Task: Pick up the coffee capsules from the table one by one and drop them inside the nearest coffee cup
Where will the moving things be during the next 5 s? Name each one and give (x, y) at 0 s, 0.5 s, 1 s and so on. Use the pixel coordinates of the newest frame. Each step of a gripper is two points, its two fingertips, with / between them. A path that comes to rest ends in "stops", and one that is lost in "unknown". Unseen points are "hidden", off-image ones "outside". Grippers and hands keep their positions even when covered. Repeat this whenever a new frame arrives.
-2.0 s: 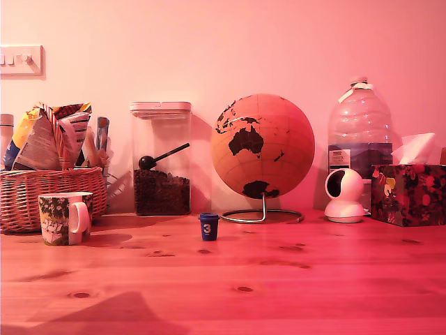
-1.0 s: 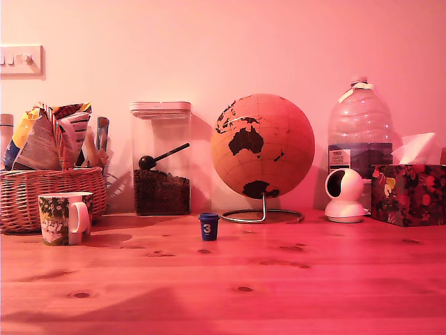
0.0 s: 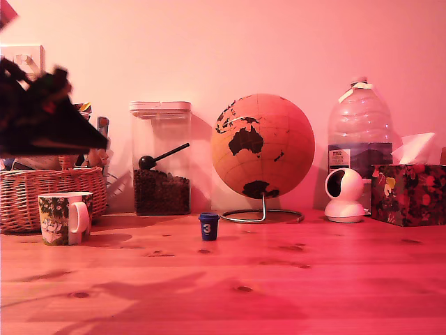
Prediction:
gripper: (88, 147)/(102, 141) (106, 163)/(145, 153) (127, 186)/(168, 179) (145, 206)/(184, 203) (162, 212)/(199, 213) (176, 227)/(212, 229) (188, 224)/(222, 225) (195, 236)/(228, 237) (201, 221)/(233, 221) (205, 233)/(237, 232) (211, 234)/(229, 234)

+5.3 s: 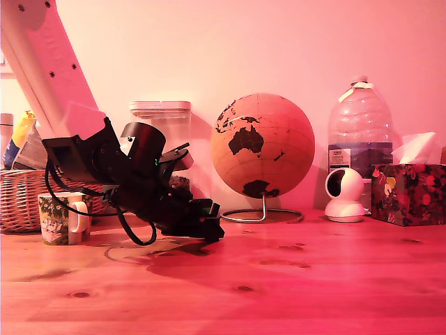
small blue coffee capsule: (210, 228) (208, 205) (201, 183) (169, 165) (102, 153) (59, 151) (42, 148) (42, 143) (44, 145) (51, 160) (57, 174)
gripper: (215, 235)/(224, 235) (211, 226)/(221, 225) (206, 194)/(216, 193) (171, 174)/(182, 173) (104, 163)/(116, 161) (53, 157)/(66, 155) (37, 164)/(51, 163) (31, 161)/(45, 160) (46, 162)/(59, 161) (61, 180)/(74, 178) (63, 189)/(76, 188)

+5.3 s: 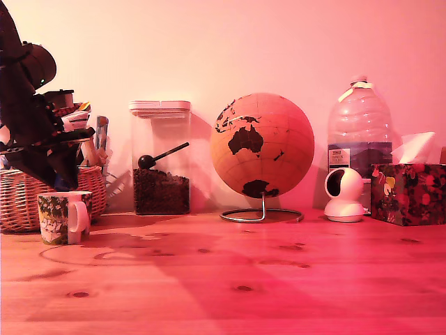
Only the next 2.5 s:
gripper: (63, 189)/(76, 188) (50, 190)/(80, 187) (48, 147)/(75, 142) (44, 125)/(44, 125) (19, 129)/(19, 129) outside

